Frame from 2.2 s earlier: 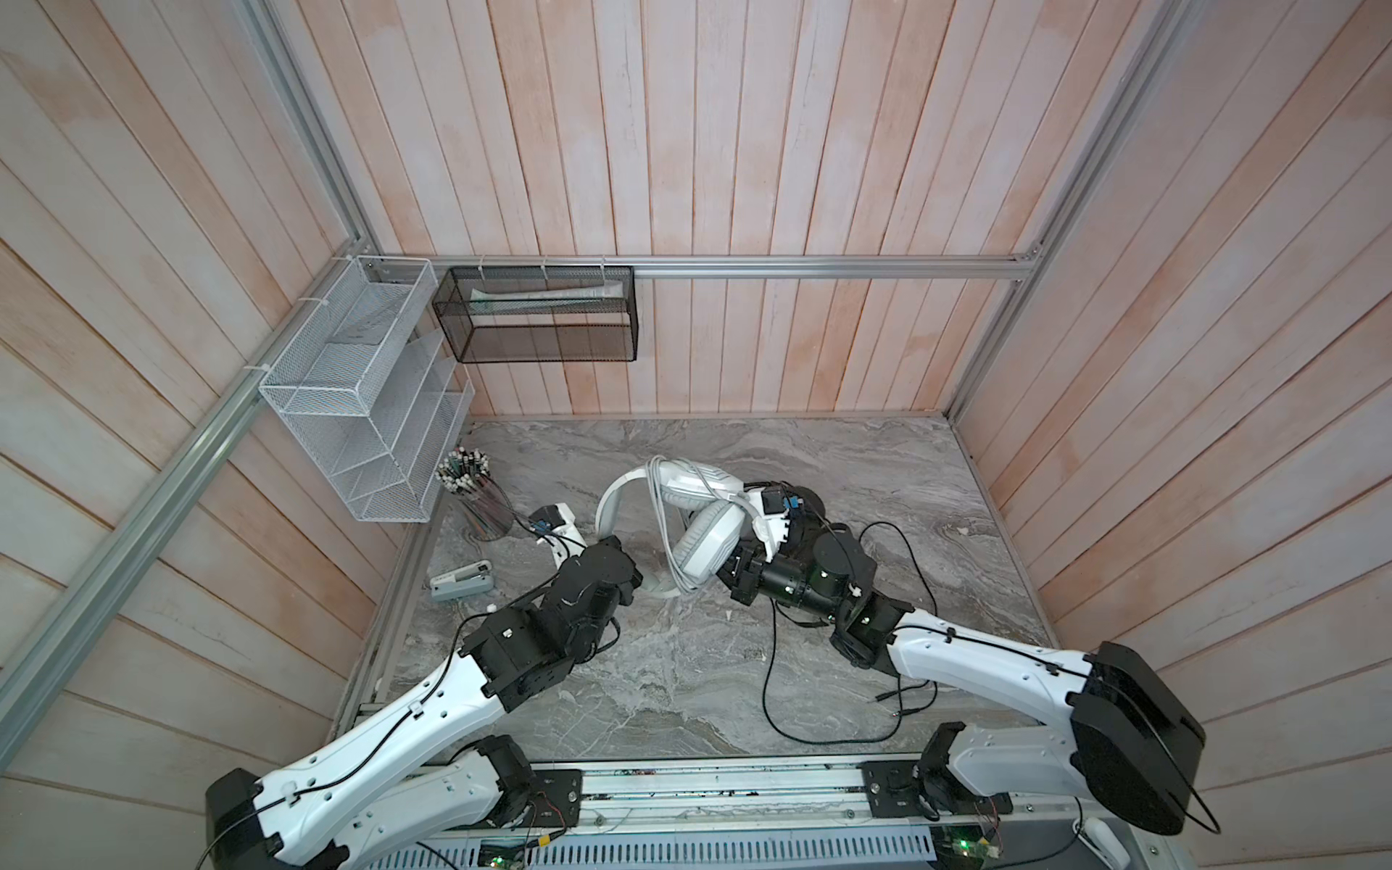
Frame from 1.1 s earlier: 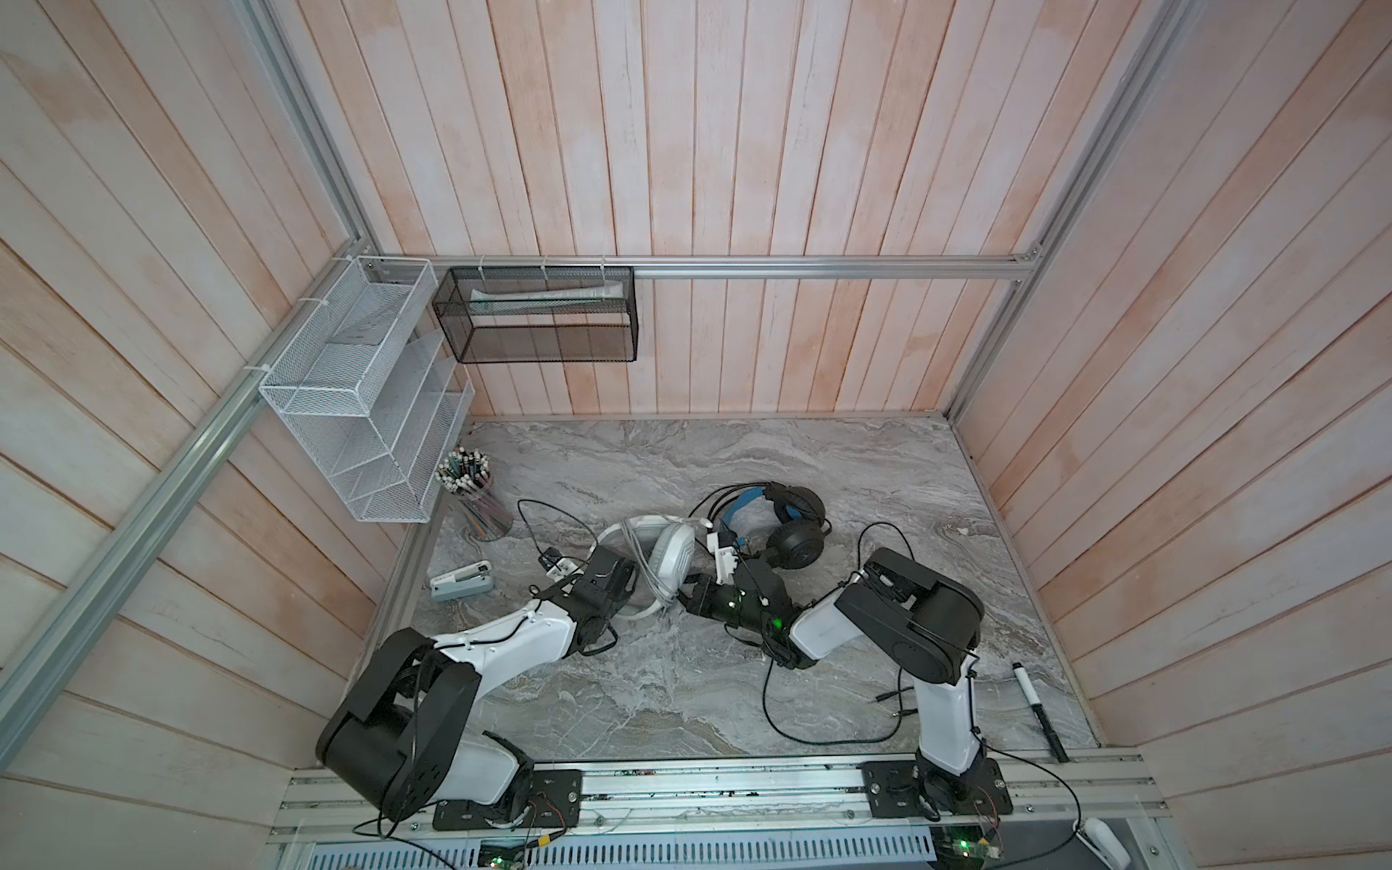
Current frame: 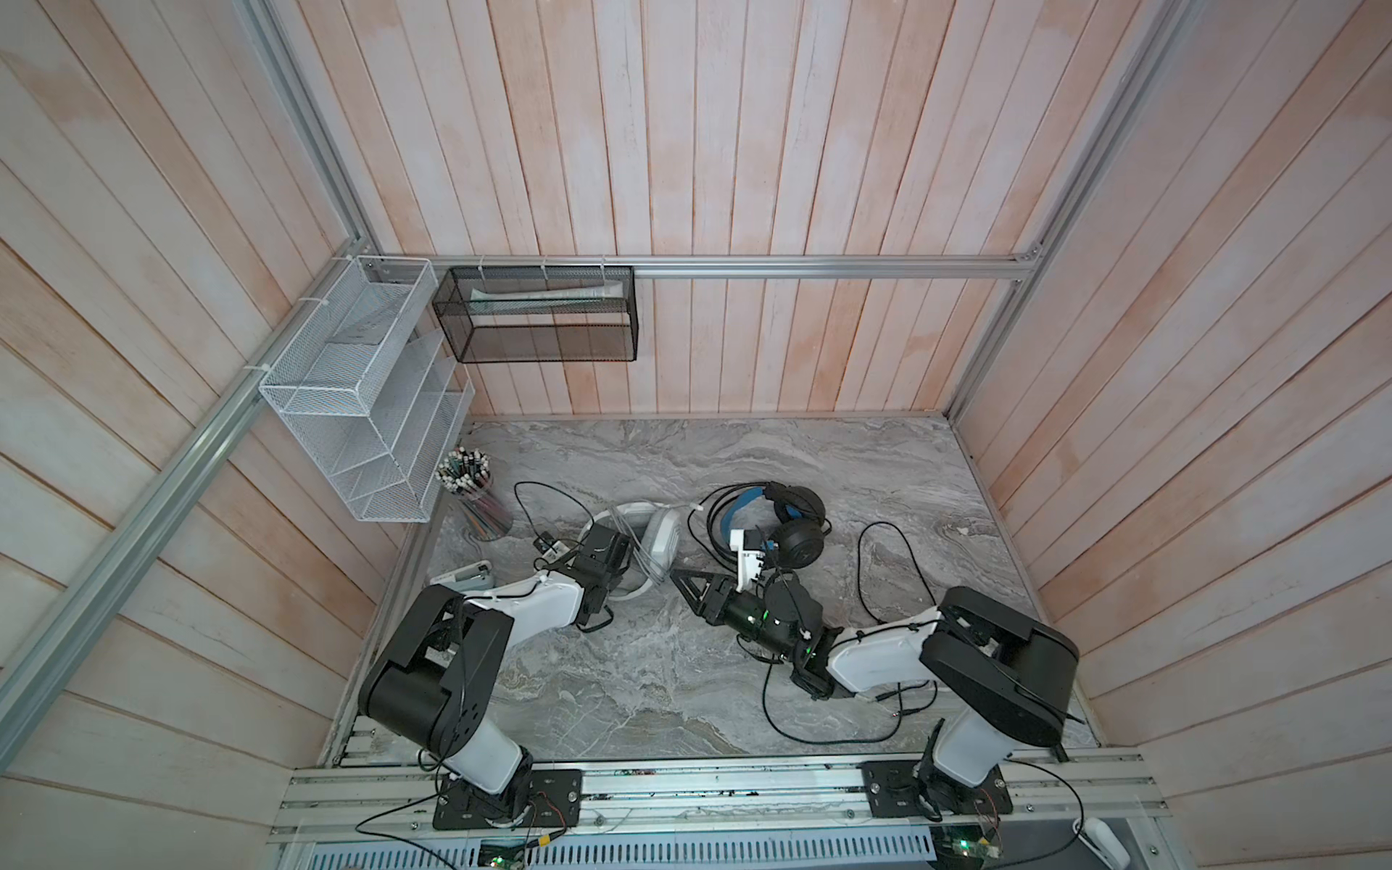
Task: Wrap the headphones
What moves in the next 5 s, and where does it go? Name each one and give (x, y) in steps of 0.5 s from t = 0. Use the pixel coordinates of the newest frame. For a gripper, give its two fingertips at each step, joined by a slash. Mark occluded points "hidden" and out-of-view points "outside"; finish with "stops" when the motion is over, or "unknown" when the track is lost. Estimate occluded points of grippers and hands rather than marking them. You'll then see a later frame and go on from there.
black and blue wired headphones: (768, 524) (768, 524) (768, 524) (768, 524) (768, 524) (768, 524) (768, 524) (768, 524) (769, 525) (776, 526) (792, 482)
robot's left gripper: (587, 584)/(590, 581) (572, 595)/(594, 578) (553, 559)/(601, 530) (600, 519)/(654, 500) (712, 478)/(767, 471) (701, 483)/(743, 482) (709, 505)/(746, 508) (709, 519)/(738, 521) (711, 526)/(737, 527) (720, 524)/(727, 524) (734, 486)/(737, 486)
robot's right gripper: (673, 572)/(681, 572) (718, 537)/(736, 532) (789, 541)/(827, 535) (867, 563)/(915, 566) (873, 577)/(918, 582) stops

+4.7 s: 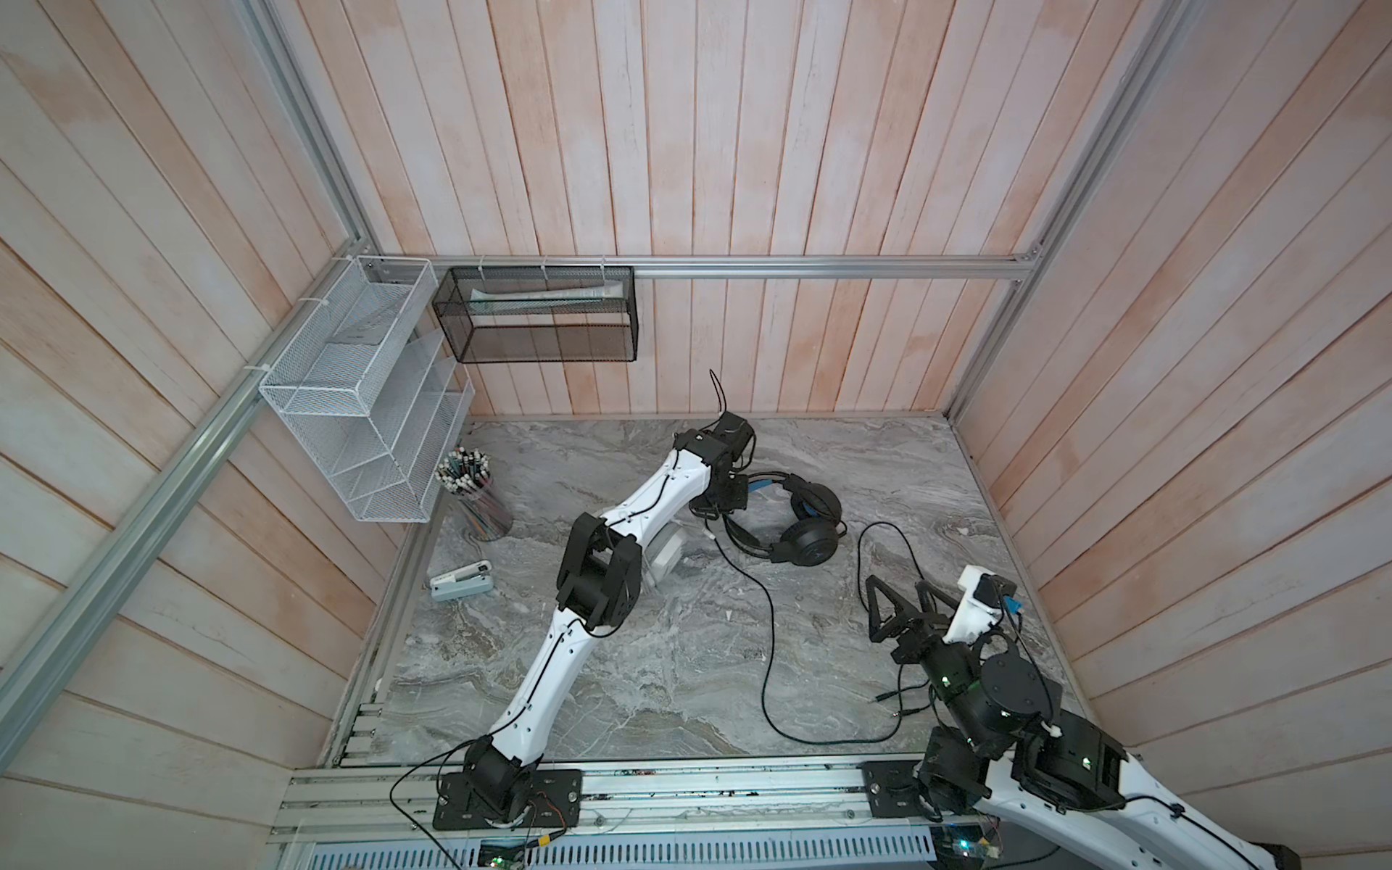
black and blue wired headphones: (783, 518) (800, 451) (778, 471) (733, 584) (735, 636) (737, 645) (738, 655) (739, 661) (738, 663) (736, 672) (736, 678)
robot's left gripper: (727, 508)/(731, 508) (739, 442)/(743, 441) (701, 462)/(705, 462) (664, 538)/(667, 540) (676, 564)/(679, 567) (679, 570)/(682, 573) (686, 576)/(688, 579) (689, 579)/(691, 583) (689, 580)/(691, 583) (687, 585)/(689, 589) (685, 558)/(687, 562)
robot's right gripper: (872, 580)/(916, 585) (887, 573)/(931, 581) (928, 560)/(970, 566) (855, 535)/(912, 527) (806, 524)/(861, 505) (769, 559)/(808, 531) (739, 591)/(760, 553) (734, 583)/(743, 561) (765, 562)/(774, 547) (751, 608)/(767, 570) (754, 604)/(769, 561)

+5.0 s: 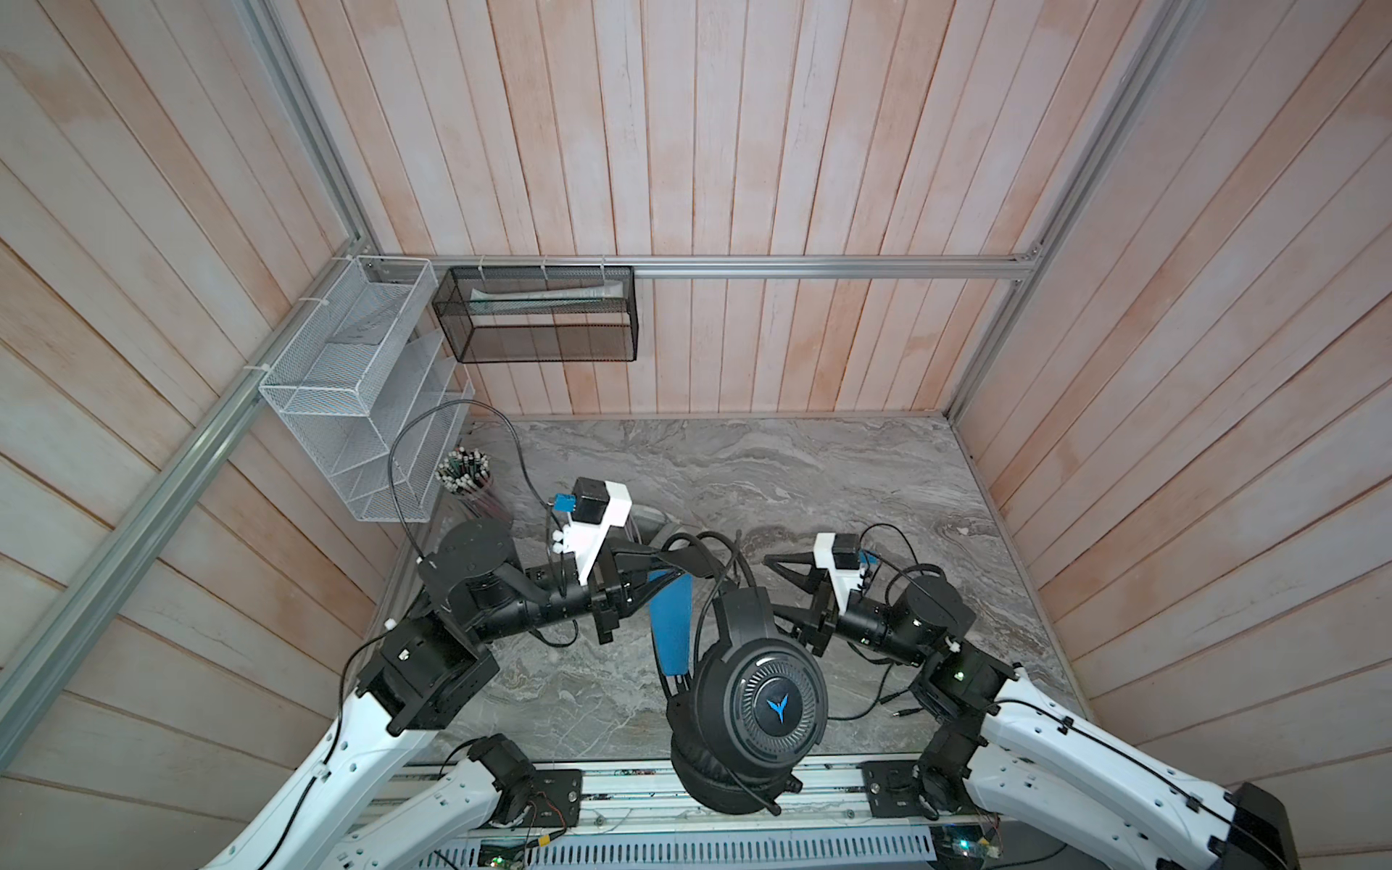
black and blue wired headphones: (737, 676) (724, 698) (724, 694) (720, 696) (720, 699) (718, 702) (702, 637) (685, 566) (687, 553) (707, 600) (709, 609)
robot's left gripper: (686, 560)/(688, 564) (691, 580)/(692, 583) (698, 584)/(699, 587) (698, 587)/(699, 589) (698, 585)/(699, 588) (697, 586)/(697, 589) (688, 578)/(690, 580) (623, 536)/(626, 537) (606, 506)/(610, 507) (625, 534)/(629, 536) (635, 541)/(638, 543)
robot's right gripper: (750, 605)/(765, 563) (783, 611)/(794, 556) (738, 600)/(750, 546) (705, 570)/(722, 518) (717, 616)/(721, 557) (686, 572)/(689, 561) (818, 481)/(818, 481) (991, 507)/(992, 506) (870, 522)/(870, 521) (790, 441)/(791, 440) (783, 414)/(783, 413)

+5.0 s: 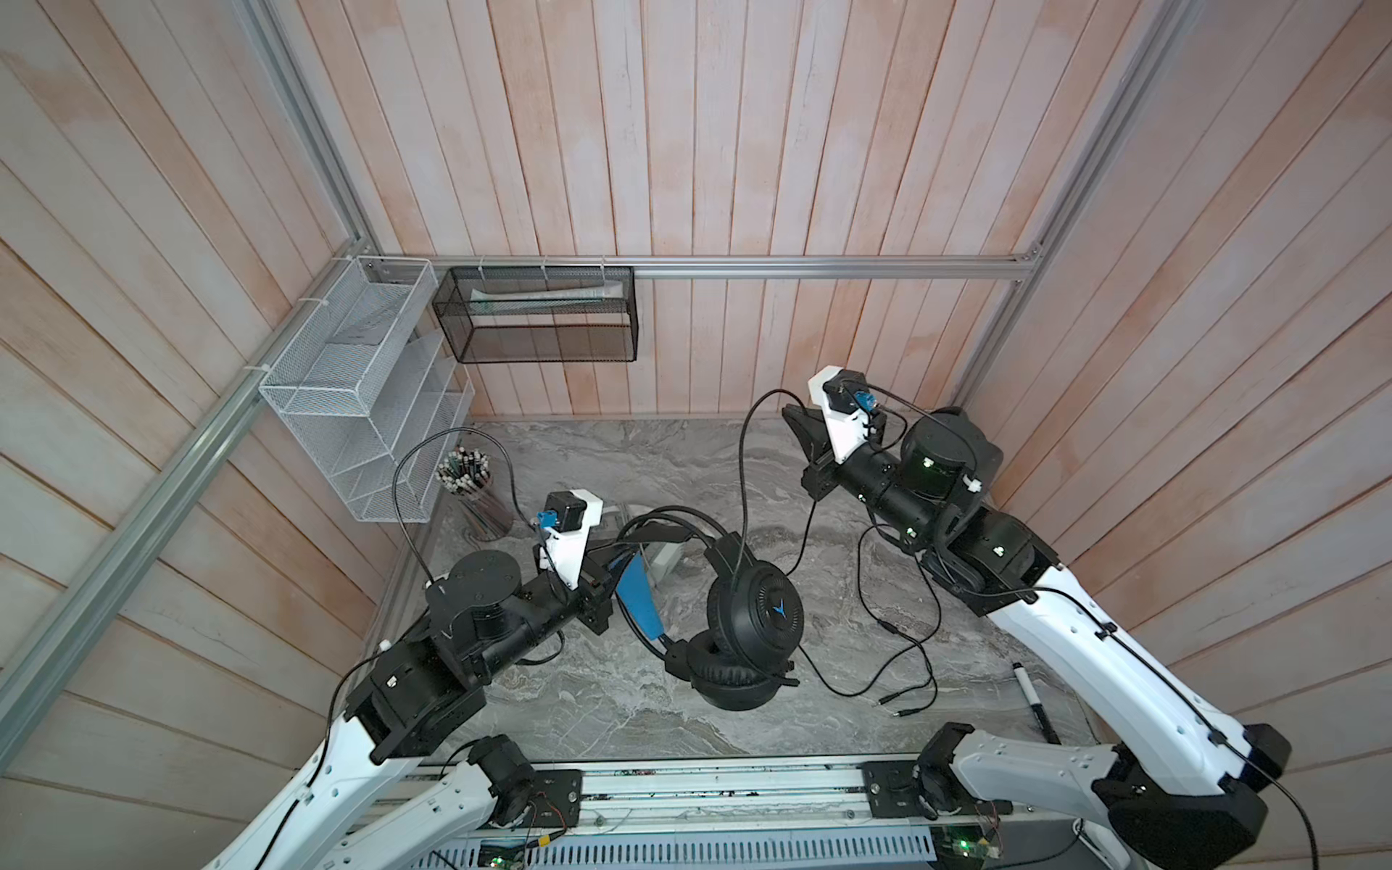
black and blue wired headphones: (709, 609) (714, 581) (718, 522) (685, 468) (653, 437) (667, 445) (681, 454) (692, 489) (683, 520) (703, 524) (709, 594)
robot's left gripper: (635, 541)/(638, 543) (641, 530)/(644, 532) (648, 490)/(650, 490) (606, 469)/(608, 469) (562, 463)/(565, 461) (523, 441)/(526, 439) (584, 440)/(587, 438) (614, 483)/(617, 483) (603, 500)/(607, 500) (601, 475)/(605, 476) (646, 526)/(650, 529)
robot's right gripper: (783, 414)/(783, 413) (739, 471)/(740, 471) (729, 522)/(729, 521) (721, 561)/(721, 560) (730, 611)/(730, 611) (736, 658)/(736, 658) (744, 648)/(745, 648) (880, 550)/(880, 549) (813, 556)/(814, 555) (723, 640)/(723, 639) (743, 587)/(744, 585)

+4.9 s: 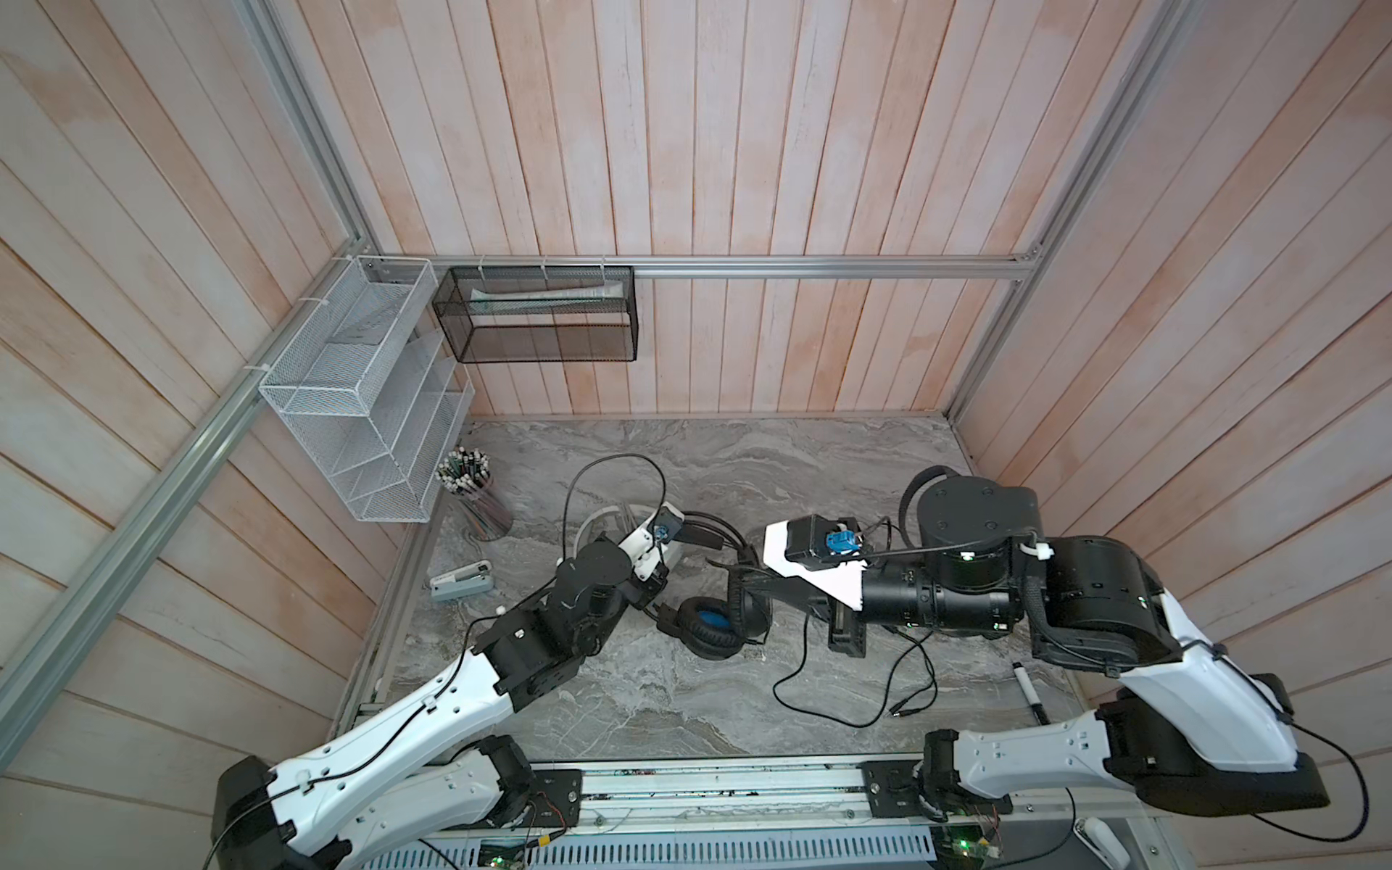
black and blue wired headphones: (709, 587) (707, 620) (718, 623) (719, 589) (707, 502) (711, 478) (716, 455) (720, 431) (711, 423) (675, 413) (647, 427)
robot's left gripper: (652, 528)/(655, 530) (638, 547)/(641, 551) (643, 551)/(646, 555) (652, 521)/(655, 523) (631, 484)/(633, 484) (635, 444)/(638, 443) (635, 440)/(638, 440) (620, 437)/(624, 436) (620, 436)/(623, 435) (576, 413)/(580, 412) (573, 451)/(576, 450)
robot's right gripper: (744, 590)/(744, 588) (742, 542)/(742, 541) (742, 521)/(742, 520) (724, 548)/(736, 525) (738, 588)/(763, 551) (717, 602)/(745, 564) (692, 628)/(709, 604) (701, 619)/(715, 599) (701, 624)/(706, 619) (684, 651)/(685, 650) (692, 627)/(693, 625)

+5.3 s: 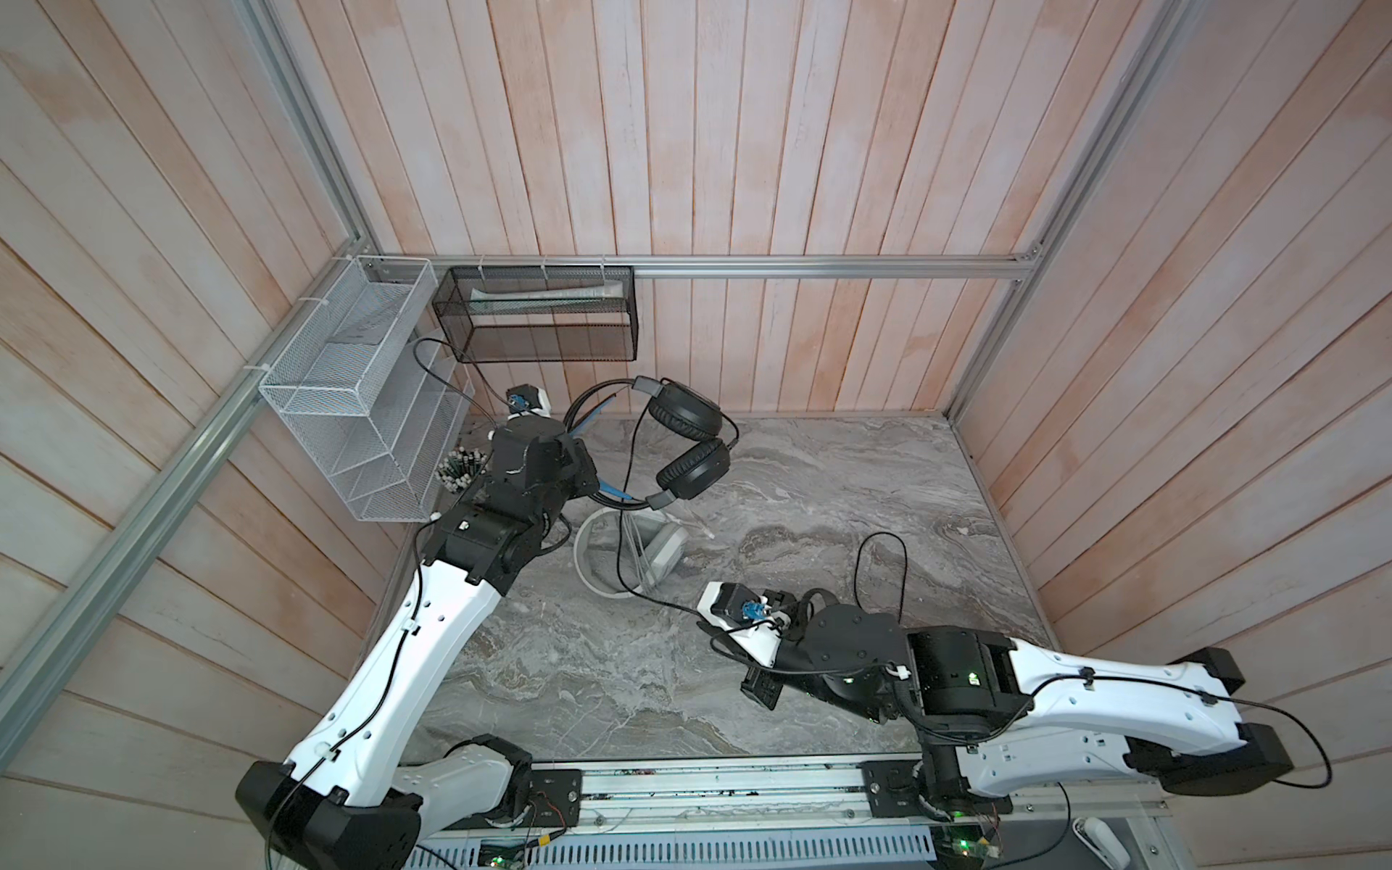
black and blue wired headphones: (648, 444) (657, 489) (661, 515) (684, 537) (706, 559) (720, 566) (720, 551) (721, 529) (728, 484) (736, 474) (748, 457)
robot's left gripper: (571, 450)/(575, 449) (581, 490)/(585, 490) (590, 508)/(593, 507) (620, 531)/(624, 532) (649, 547)/(652, 549) (640, 523)/(644, 524) (640, 520)/(644, 521) (635, 506)/(638, 507) (643, 473)/(646, 473) (645, 463)/(648, 462) (655, 447)/(659, 446)
robot's right gripper: (698, 623)/(699, 621) (705, 589)/(706, 587) (728, 501)/(729, 499) (747, 419)/(748, 418) (752, 407)/(753, 406) (765, 427)/(766, 426) (789, 419)/(790, 419) (761, 471)/(762, 471) (745, 502)/(745, 502) (735, 534)/(755, 515) (733, 592)/(756, 566)

